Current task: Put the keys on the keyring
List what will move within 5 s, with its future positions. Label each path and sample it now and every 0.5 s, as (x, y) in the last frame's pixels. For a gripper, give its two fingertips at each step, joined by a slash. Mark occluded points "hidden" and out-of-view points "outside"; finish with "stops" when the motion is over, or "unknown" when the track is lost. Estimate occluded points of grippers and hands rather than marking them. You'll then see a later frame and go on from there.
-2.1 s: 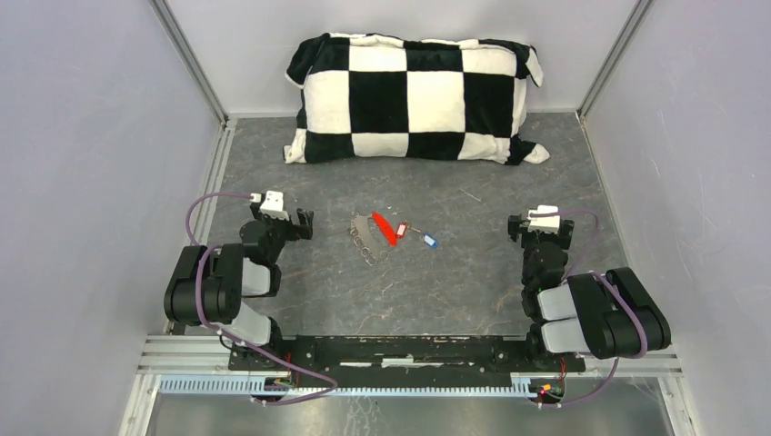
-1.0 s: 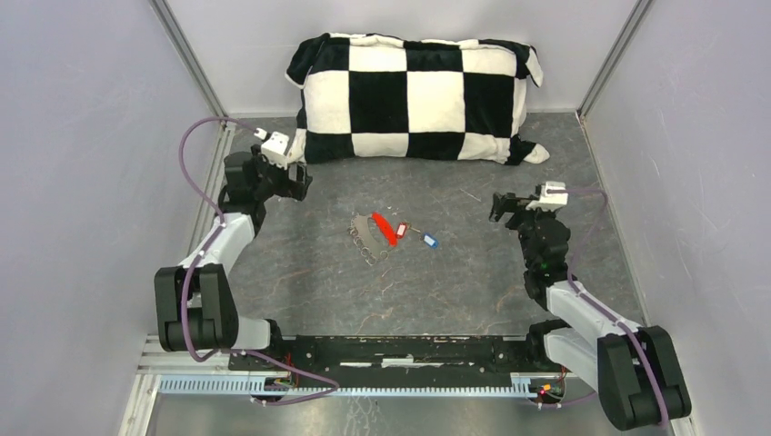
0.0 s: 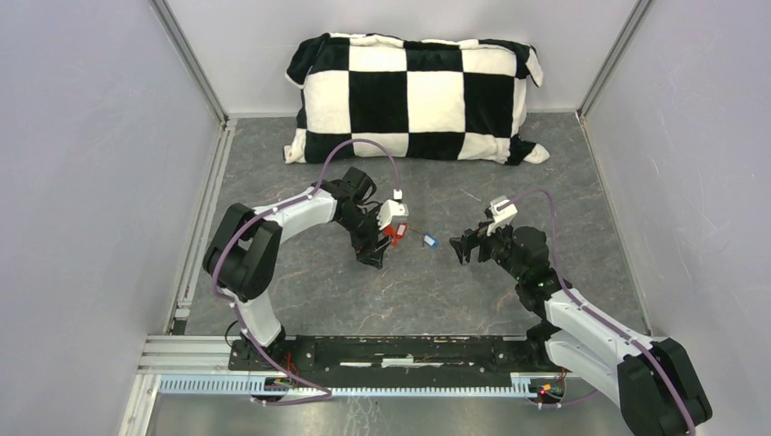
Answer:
metal keyring holder with red handle: (372, 235) (375, 237) (377, 240) (377, 244) (369, 241) (369, 268) (382, 274) (371, 268) (367, 266) (371, 268) (373, 271)
robot's left gripper: (377, 245)/(381, 266) (384, 248)/(387, 262) (384, 256)/(384, 256) (384, 260)/(384, 260) (372, 242)/(372, 242) (363, 256)/(363, 256) (372, 259)/(372, 259) stops
robot's right gripper: (450, 239)/(477, 224) (451, 239)/(477, 224) (452, 238)/(478, 225) (452, 239)/(472, 228) (427, 240)/(439, 220) (401, 263)/(405, 234) (379, 262)/(381, 243) (373, 260)/(374, 252) (371, 262)/(373, 253) (371, 263)/(372, 253) (369, 264)/(369, 264)

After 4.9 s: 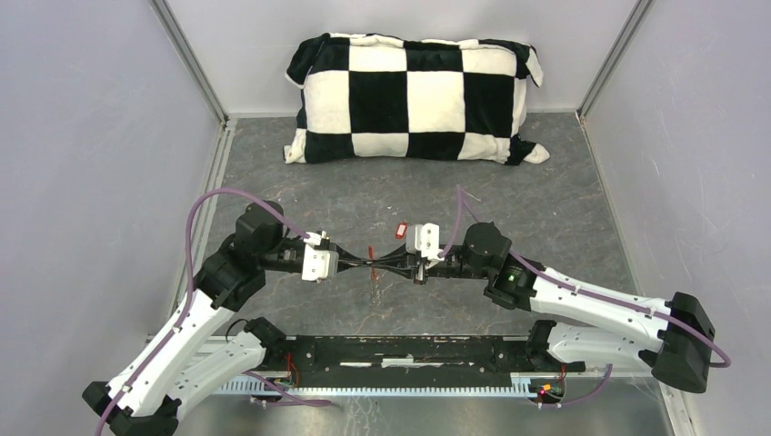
robot's left gripper: (371, 264)/(371, 264) (370, 260)/(368, 277) (367, 264)/(364, 286) (369, 257)/(368, 273) (371, 266)/(371, 267) (368, 268)/(368, 268) (373, 266)/(373, 266) (374, 268)/(374, 268) (367, 269)/(367, 269) (361, 269)/(361, 269) (360, 270)/(360, 270)
robot's right gripper: (370, 263)/(370, 263) (370, 260)/(370, 260) (371, 261)/(371, 261) (375, 265)/(375, 265) (372, 266)/(372, 266) (378, 272)/(378, 257) (387, 272)/(388, 256) (384, 261)/(387, 244) (407, 209)/(418, 199) (405, 221)/(410, 214) (400, 219)/(404, 213)

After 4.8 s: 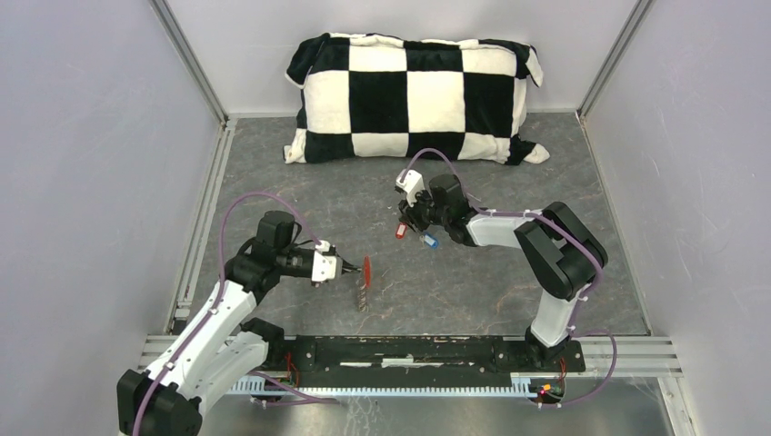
robot's right gripper: (400, 218)/(405, 212) (402, 221)/(405, 217) (401, 222)/(401, 222) (401, 223)/(402, 221) (398, 228)/(407, 217) (396, 230)/(396, 230) (403, 223)/(414, 214) (415, 242)/(426, 236) (419, 237)/(430, 232) (421, 231)/(431, 226) (420, 229)/(426, 226)

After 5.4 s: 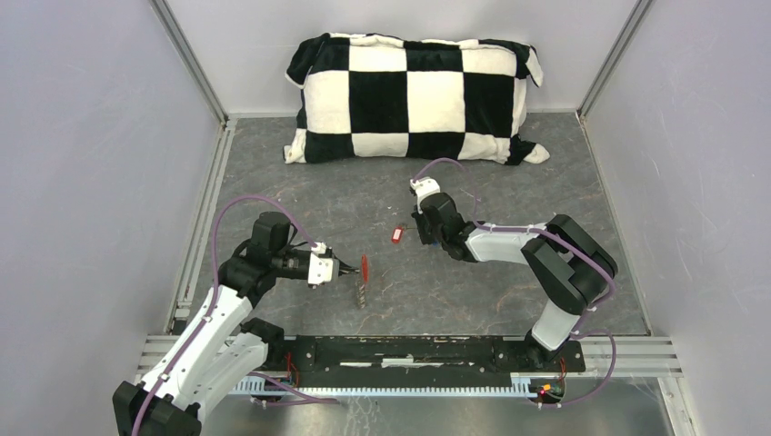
key with blue tag: hidden hidden (414, 253) (407, 268) (409, 272) (411, 276) (410, 278) (410, 280) (403, 283) (389, 284) (385, 280)
robot's left gripper: (358, 271)/(358, 271) (358, 271)/(358, 271) (358, 272)/(358, 272) (358, 273)/(358, 273) (358, 273)/(358, 273) (358, 273)/(358, 273) (358, 273)/(358, 273) (358, 272)/(358, 272) (358, 272)/(358, 272) (357, 278)/(357, 278) (355, 287)/(355, 287)
robot's right gripper: (423, 226)/(423, 226) (418, 230)/(418, 230) (410, 245)/(410, 245) (411, 265)/(411, 265) (417, 274)/(417, 274) (414, 281)/(417, 274) (414, 283)/(415, 280) (416, 282)/(416, 282) (409, 286)/(409, 286) (392, 277)/(392, 277) (384, 273)/(384, 273)

